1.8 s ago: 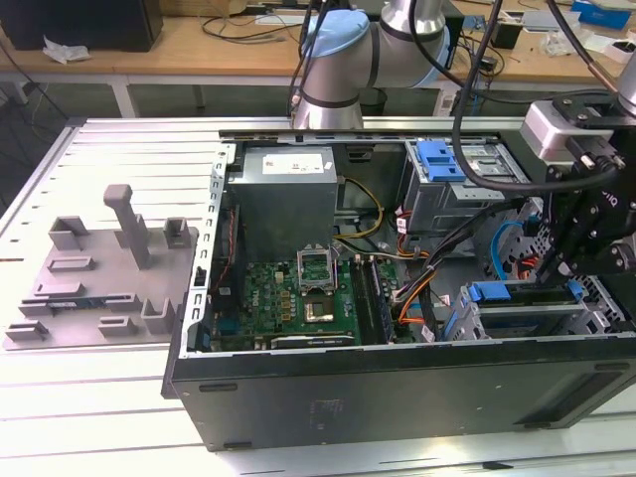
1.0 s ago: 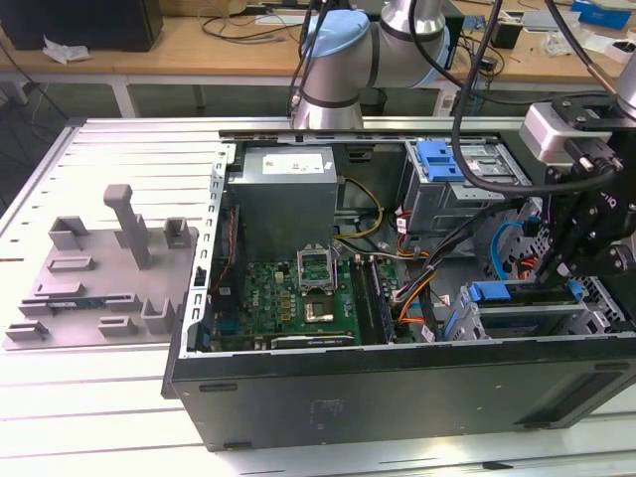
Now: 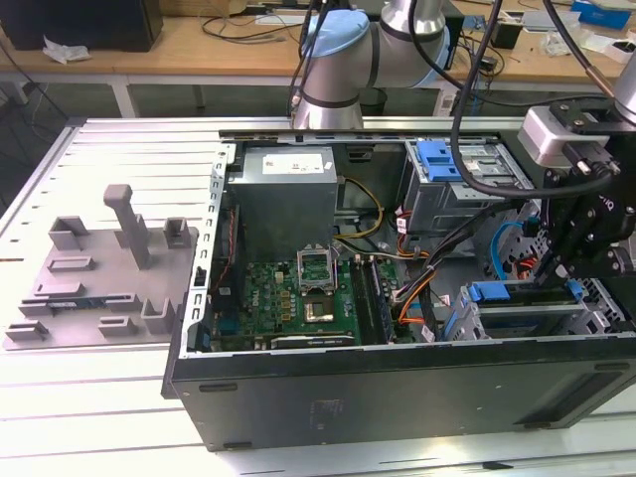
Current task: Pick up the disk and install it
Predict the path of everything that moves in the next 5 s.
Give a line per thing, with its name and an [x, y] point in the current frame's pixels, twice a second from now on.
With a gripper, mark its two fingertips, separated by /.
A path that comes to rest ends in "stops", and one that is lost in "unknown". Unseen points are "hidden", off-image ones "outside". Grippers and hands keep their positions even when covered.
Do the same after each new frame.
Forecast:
gripper: [546, 277]/[548, 282] [545, 278]/[547, 283] [544, 279]/[547, 284] [544, 279]/[546, 284] [543, 279]/[546, 284] [543, 279]/[546, 285] [547, 269]/[553, 281] [553, 260]/[560, 271] [558, 250]/[565, 261] [562, 242]/[569, 253] [563, 240]/[570, 251]

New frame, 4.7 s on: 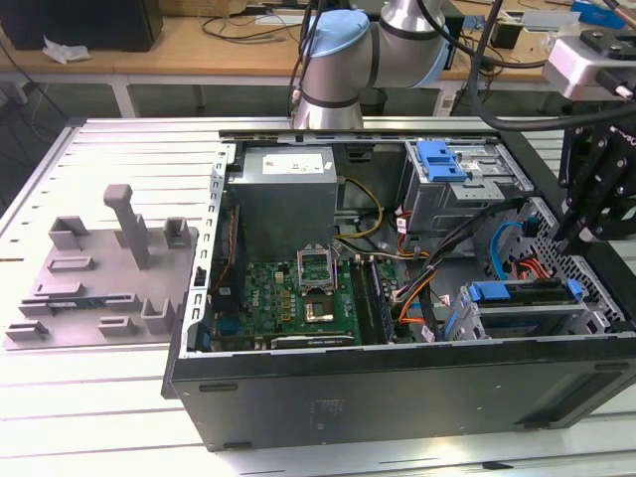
gripper: [563, 240]/[570, 251] [563, 240]/[570, 251] [563, 240]/[570, 251] [563, 240]/[570, 251] [557, 231]/[564, 241] [552, 223]/[559, 233] [552, 223]/[560, 232] [554, 219]/[557, 223] [557, 217]/[560, 221] [554, 213]/[563, 224] [552, 209]/[565, 224]

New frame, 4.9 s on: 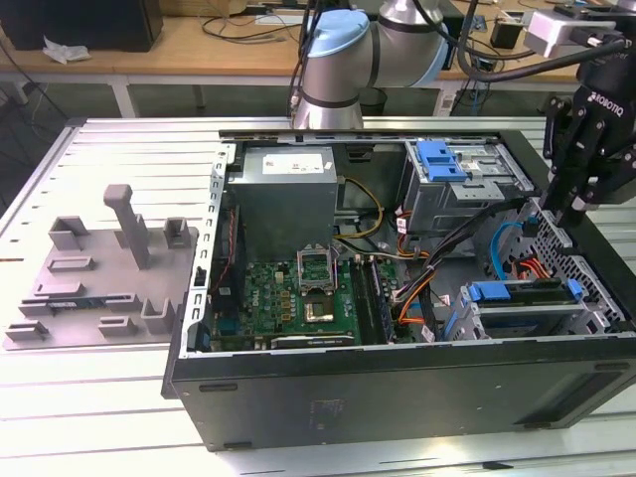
gripper: [552, 209]/[565, 225] [551, 207]/[565, 221] [555, 210]/[570, 223] [553, 212]/[569, 224] [550, 211]/[566, 222] [544, 209]/[560, 220] [541, 207]/[557, 216] [540, 201]/[556, 209] stops

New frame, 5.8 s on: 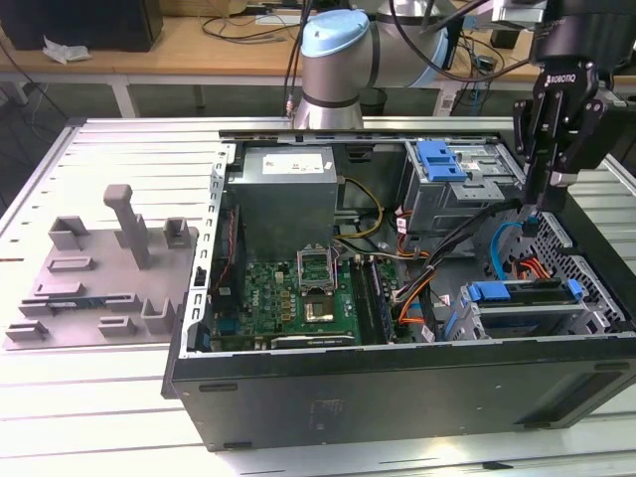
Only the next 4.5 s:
gripper: [535, 204]/[550, 211] [530, 207]/[545, 214] [529, 212]/[543, 219] [528, 217]/[543, 224] [529, 219]/[544, 226] [527, 221]/[541, 228] stops

